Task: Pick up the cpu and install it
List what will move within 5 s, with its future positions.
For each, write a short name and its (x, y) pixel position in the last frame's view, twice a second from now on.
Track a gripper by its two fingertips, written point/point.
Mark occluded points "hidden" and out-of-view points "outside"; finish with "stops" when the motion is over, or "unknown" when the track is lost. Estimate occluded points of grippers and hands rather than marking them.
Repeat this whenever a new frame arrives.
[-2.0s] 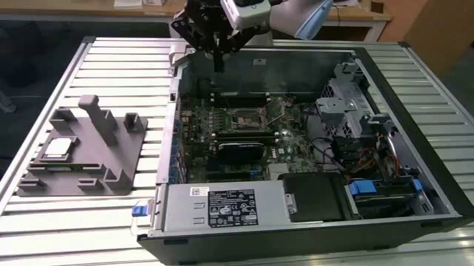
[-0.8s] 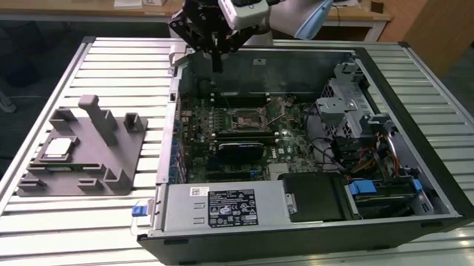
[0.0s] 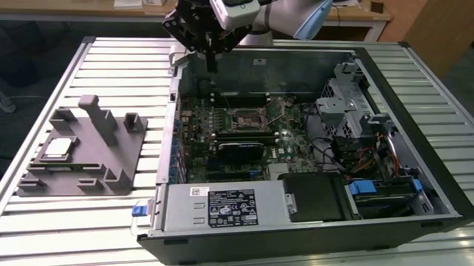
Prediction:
gripper: (211, 69)/(211, 69) (206, 69)/(206, 69) (200, 69)/(200, 69) (195, 69)/(195, 69) (190, 69)/(190, 69) (186, 69)/(185, 69) (181, 69)/(181, 69) (176, 69)/(176, 69) (171, 69)/(171, 69) (168, 69)/(167, 69) (163, 69)/(162, 69)

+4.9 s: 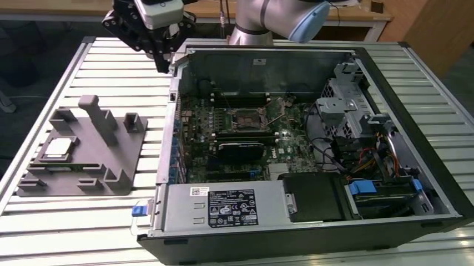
gripper: (164, 69)/(163, 69) (159, 69)/(159, 69) (155, 69)/(154, 69) (149, 69)/(149, 69) (144, 69)/(143, 69) (139, 69)/(138, 69) (134, 69)/(133, 69) (129, 69)/(129, 69) (124, 69)/(124, 69) (119, 69)/(119, 69) (114, 69)/(114, 69)

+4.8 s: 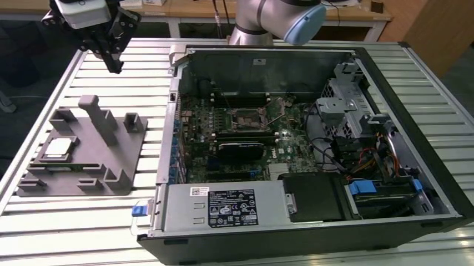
gripper: (116, 69)/(116, 69) (112, 69)/(111, 69) (107, 69)/(107, 69) (103, 69)/(103, 69) (99, 69)/(99, 69) (95, 69)/(95, 69) (91, 70)/(90, 70) (86, 70)/(86, 70) (82, 70)/(81, 70) (77, 70)/(77, 70) (73, 71)/(72, 71)

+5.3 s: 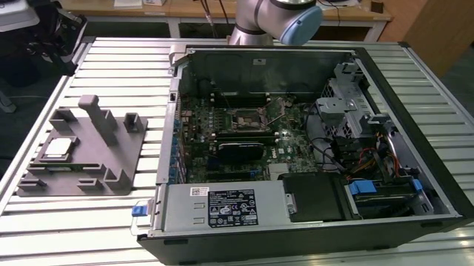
gripper: (70, 72)/(70, 72) (66, 74)/(66, 74) (63, 77)/(63, 77) (62, 80)/(61, 80) (60, 83)/(59, 83) (58, 87)/(57, 87) (55, 90)/(55, 90) (54, 94)/(54, 94) (54, 98)/(53, 98) (54, 102)/(53, 102) (53, 105)/(53, 105)

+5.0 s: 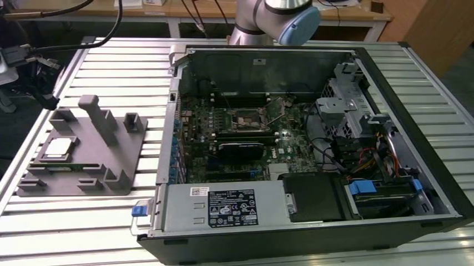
gripper: (53, 105)/(53, 105) (53, 108)/(53, 108) (53, 108)/(53, 108) (53, 108)/(52, 108) (51, 108)/(51, 108) (49, 109)/(49, 109) (46, 109)/(46, 109) (43, 110)/(42, 110) (40, 111)/(39, 111) (37, 112)/(37, 112) (37, 115)/(37, 115)

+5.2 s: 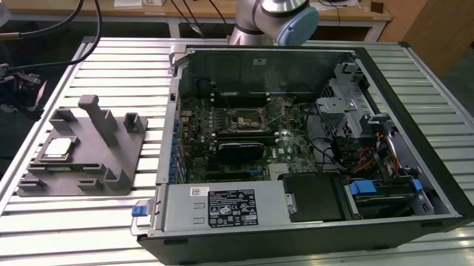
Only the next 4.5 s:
gripper: (38, 116)/(37, 116) (39, 119)/(38, 119) (40, 122)/(39, 122) (41, 125)/(40, 125) (43, 127)/(43, 127) (45, 130)/(45, 130) (47, 132)/(47, 132) (49, 134)/(49, 134) (52, 137)/(51, 137) (54, 140)/(54, 140)

